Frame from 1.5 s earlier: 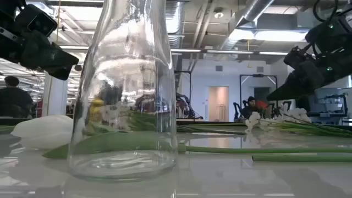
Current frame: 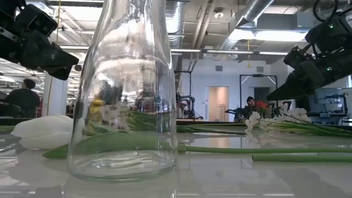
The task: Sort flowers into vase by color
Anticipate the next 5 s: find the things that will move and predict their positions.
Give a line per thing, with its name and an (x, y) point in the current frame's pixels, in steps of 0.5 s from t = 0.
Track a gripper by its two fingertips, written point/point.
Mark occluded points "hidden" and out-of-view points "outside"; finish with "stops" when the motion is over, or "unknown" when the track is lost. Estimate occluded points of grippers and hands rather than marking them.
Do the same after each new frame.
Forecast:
robot's left gripper: (77, 62)/(77, 62) (81, 62)/(81, 62) (91, 28)/(91, 28) (96, 21)/(96, 21) (118, 44)/(116, 42) (141, 48)/(140, 46) (157, 81)/(158, 80) (157, 115)/(154, 117) (156, 121)/(154, 124) (152, 125)/(150, 127) (143, 132)/(143, 133)
robot's right gripper: (267, 98)/(267, 98) (267, 98)/(267, 98) (267, 98)/(267, 99) (267, 98)/(267, 98) (262, 86)/(262, 88) (256, 52)/(256, 54) (250, 52)/(250, 54) (246, 67)/(245, 69) (246, 69)/(245, 70) (245, 68)/(244, 69) (246, 65)/(246, 66)

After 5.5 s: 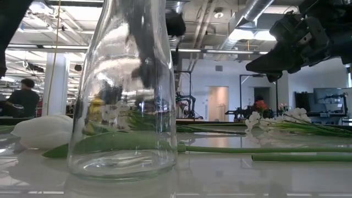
dark tulip: (154, 98) (137, 67) (109, 79) (92, 67) (85, 48) (73, 47) (62, 47) (58, 53) (71, 57) (83, 66) (84, 71)
robot's left gripper: (162, 91)/(162, 91) (136, 66)/(136, 66) (104, 86)/(104, 86) (105, 65)/(105, 65) (81, 42)/(81, 42) (69, 43)/(69, 43) (58, 49)/(58, 49) (54, 50)/(54, 50) (67, 51)/(67, 51) (79, 57)/(79, 57) (86, 60)/(79, 61)

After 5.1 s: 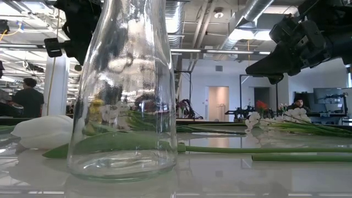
robot's left gripper: (87, 61)/(79, 62) (111, 67)/(104, 70) (138, 52)/(131, 47) (136, 59)/(132, 51) (127, 67)/(123, 57) (97, 89)/(95, 71) (127, 86)/(128, 74) (136, 84)/(138, 76) (184, 34)/(187, 28) (221, 69)/(225, 68) (214, 88)/(217, 87)
robot's right gripper: (247, 70)/(246, 71) (245, 65)/(244, 66) (246, 60)/(245, 62) (248, 62)/(247, 63) (259, 69)/(257, 70) (274, 63)/(272, 65) (277, 62)/(275, 64) (264, 59)/(262, 61) (261, 61)/(259, 63) (261, 62)/(260, 64) (267, 77)/(265, 79)

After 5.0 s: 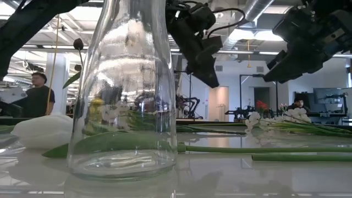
red tulip: (8, 130) (8, 130) (8, 130) (8, 130) (8, 130) (8, 129) (27, 108) (62, 72) (100, 37) (138, 6) (179, 3)
robot's left gripper: (214, 88)/(217, 87) (208, 69)/(211, 68) (79, 63)/(87, 58) outside outside outside outside outside outside outside outside
robot's right gripper: (267, 77)/(265, 79) (278, 85)/(276, 86) (310, 76)/(306, 77) (300, 74)/(296, 76) (302, 74)/(298, 76) (304, 74)/(299, 76) (304, 75)/(300, 76) (304, 75)/(300, 76) (304, 75)/(300, 76) (304, 75)/(300, 76) (300, 72)/(296, 74)

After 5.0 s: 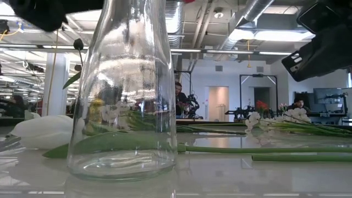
red tulip: (179, 1) (177, 30) (186, 25) (194, 19) (193, 23) (196, 20) (220, 14) (220, 17) (211, 17) (205, 20) (206, 22)
robot's left gripper: outside (166, 21)/(166, 21) (195, 11)/(195, 11) (196, 10)/(196, 10) (195, 16)/(195, 16) (193, 23)/(194, 21) (184, 13)/(186, 9) outside outside (211, 5)/outside (213, 7)/(213, 7)
robot's right gripper: (301, 73)/(297, 74) (275, 45)/(272, 47) outside (210, 10)/(210, 3) (188, 18)/(187, 2) (185, 25)/(185, 24) (217, 30)/(217, 30) (213, 8)/(213, 9) (206, 9)/(205, 9) (199, 13)/(199, 14) (201, 13)/(199, 16)

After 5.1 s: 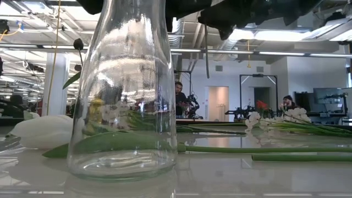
red tulip: (206, 22) (163, 24) (143, 33) (129, 44) (114, 55) (111, 64) (109, 71) (109, 76) (109, 78) stops
robot's left gripper: (212, 5)/(212, 5) (181, 12)/(181, 12) (140, 23)/(140, 23) (116, 40)/(116, 40) (109, 44)/(109, 44) (107, 57)/(107, 57) (98, 63)/(102, 63) (87, 69)/(95, 69) (93, 75)/(96, 69) (124, 48)/(122, 37) (172, 48)/(169, 37)
robot's right gripper: (202, 13)/(200, 19) (252, 23)/(242, 35) (277, 39)/(264, 51) (289, 41)/(272, 54) (292, 39)/(274, 53) (306, 33)/(283, 49) (313, 31)/(289, 47) (314, 31)/(289, 48) (314, 30)/(289, 47) (313, 30)/(290, 49) outside

